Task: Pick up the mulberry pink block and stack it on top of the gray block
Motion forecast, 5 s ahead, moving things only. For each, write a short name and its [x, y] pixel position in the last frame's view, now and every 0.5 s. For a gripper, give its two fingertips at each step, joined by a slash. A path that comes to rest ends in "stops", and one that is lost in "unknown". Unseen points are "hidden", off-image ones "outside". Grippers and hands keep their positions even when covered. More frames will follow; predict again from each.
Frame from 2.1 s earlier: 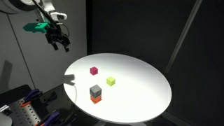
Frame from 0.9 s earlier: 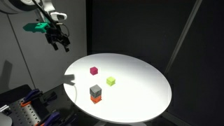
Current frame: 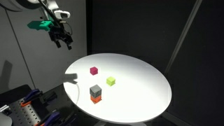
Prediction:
gripper: [70, 50]/[60, 48] [74, 46]/[64, 43] [77, 47]/[69, 44] [82, 49]/[74, 45] [86, 51]/[79, 47] [89, 54]/[83, 50] [92, 59]/[86, 54] [94, 61]/[89, 57] [96, 63]/[90, 59] [96, 66]/[90, 62] [96, 68]/[91, 63]

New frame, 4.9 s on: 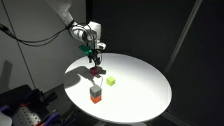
mulberry pink block: [94, 71] [94, 71] [94, 71] [94, 71] [94, 71] [94, 71] [94, 71] [94, 72] [94, 72] [94, 69] [94, 65]
gripper: [96, 68]/[91, 63] [96, 68]/[91, 63] [95, 68]/[90, 63] [96, 69]/[90, 65] [95, 71]/[90, 66] [96, 70]/[91, 66] [97, 71]/[92, 67] [97, 72]/[93, 69] [96, 72]/[93, 69] [97, 69]/[94, 66] [96, 64]/[93, 62]

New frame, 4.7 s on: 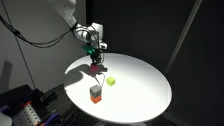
mulberry pink block: [94, 67] [94, 63] [93, 61] [94, 62] [96, 63] [96, 66] [97, 69] [98, 70] [98, 70] [99, 70] [99, 73]
gripper: [97, 66]/[94, 64] [96, 62]/[93, 60] [95, 61]/[92, 58] [96, 62]/[93, 59] [98, 63]/[96, 60] [98, 66]/[96, 63] [98, 70]/[96, 65] [99, 70]/[98, 66] [99, 70]/[98, 66] [100, 71]/[98, 66] [101, 73]/[99, 69]

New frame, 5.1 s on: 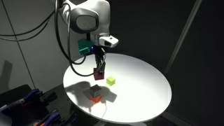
mulberry pink block: [99, 74] [96, 77] [96, 80] [95, 83] [95, 86] stops
gripper: [100, 75]/[98, 70] [97, 78]/[96, 73] [96, 81]/[95, 76] [96, 84]/[95, 78] [96, 87]/[95, 81] [96, 87]/[94, 82] [97, 88]/[95, 81] [97, 88]/[94, 79] [97, 86]/[94, 77] [95, 75]/[91, 67] [91, 66]/[87, 59]

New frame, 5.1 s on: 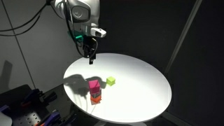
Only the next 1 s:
gripper: [91, 64]/[86, 58] [89, 57]/[84, 51] [85, 52]/[78, 47]

